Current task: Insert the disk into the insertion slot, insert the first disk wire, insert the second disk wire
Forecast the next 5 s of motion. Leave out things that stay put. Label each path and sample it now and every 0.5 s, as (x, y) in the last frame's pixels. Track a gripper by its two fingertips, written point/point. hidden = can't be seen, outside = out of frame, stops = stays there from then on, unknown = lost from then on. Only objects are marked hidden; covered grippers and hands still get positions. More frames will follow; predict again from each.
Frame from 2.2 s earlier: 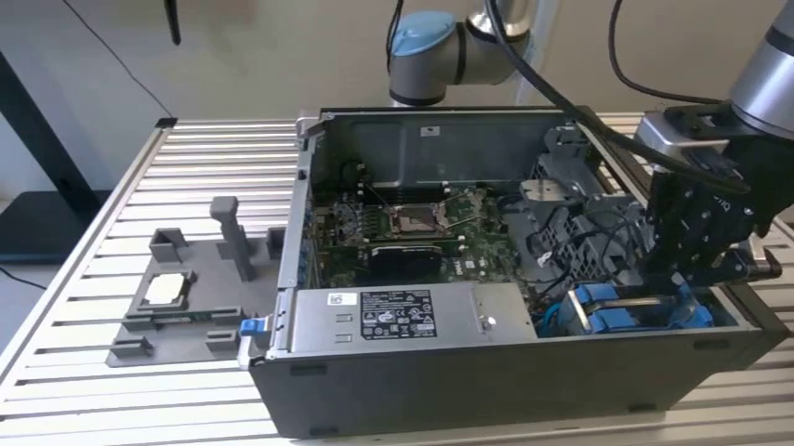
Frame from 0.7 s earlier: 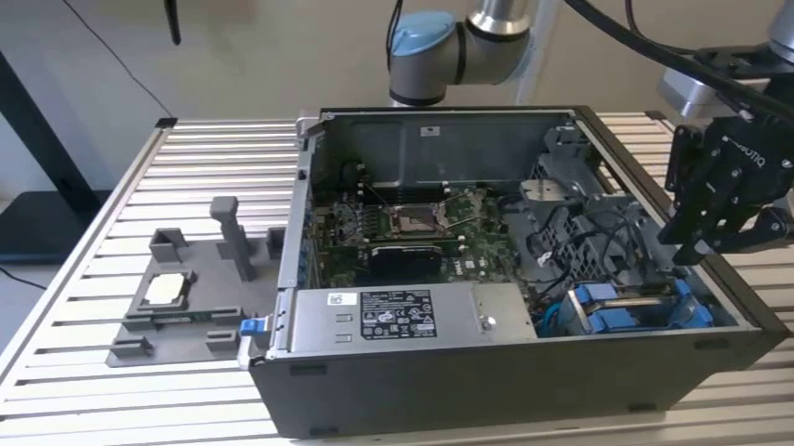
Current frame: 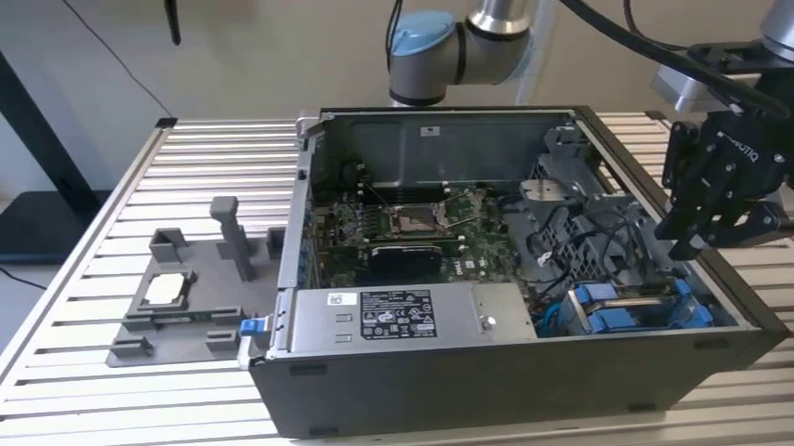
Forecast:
gripper: (665, 235)/(678, 254) (653, 221)/(665, 238) (643, 210)/(654, 226) (629, 201)/(640, 216) (615, 199)/(624, 214) (600, 196)/(609, 211) (587, 195)/(596, 211) (577, 195)/(585, 210) (569, 195)/(577, 210) stops

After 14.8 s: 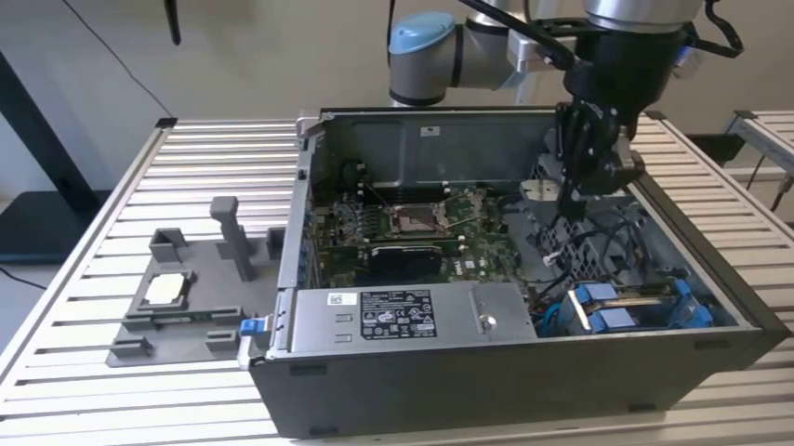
black disk wire with connector: (551, 237) (552, 239) (555, 243) (556, 246) (558, 249) (561, 250) (564, 250) (566, 250) (571, 250) (575, 249) (579, 248)
gripper: (570, 209)/(572, 213) (573, 215)/(575, 218) (578, 224)/(580, 227) (581, 230)/(584, 234) (583, 231)/(585, 235) (588, 234)/(590, 239) (594, 241)/(596, 245) (597, 246)/(599, 250) (604, 249)/(606, 254) (614, 256)/(616, 261) (624, 264)/(626, 268)

